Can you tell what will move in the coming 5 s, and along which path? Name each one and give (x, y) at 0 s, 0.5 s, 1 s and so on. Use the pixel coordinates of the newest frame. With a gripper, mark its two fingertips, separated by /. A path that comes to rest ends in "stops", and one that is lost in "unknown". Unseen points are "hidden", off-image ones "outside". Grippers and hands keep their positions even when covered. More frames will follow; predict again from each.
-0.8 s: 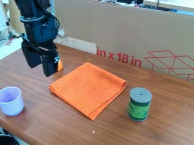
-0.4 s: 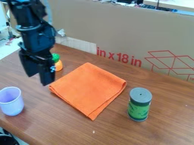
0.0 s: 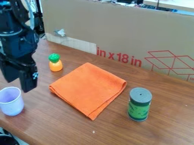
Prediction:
lavender plastic cup: (11, 101) (11, 101) (11, 101) (11, 101) (11, 102) (14, 78) (16, 62) (18, 52) (21, 48) (26, 53) (28, 52)
black robot gripper: (12, 81)/(28, 91) (11, 89)/(26, 99) (9, 97)/(24, 108) (10, 103)/(24, 114) (13, 106)/(20, 111) (18, 82)/(21, 84) (20, 65)/(23, 67) (22, 55)/(24, 57) (25, 51)/(27, 52) (29, 54)/(32, 56) (26, 52)/(36, 55)

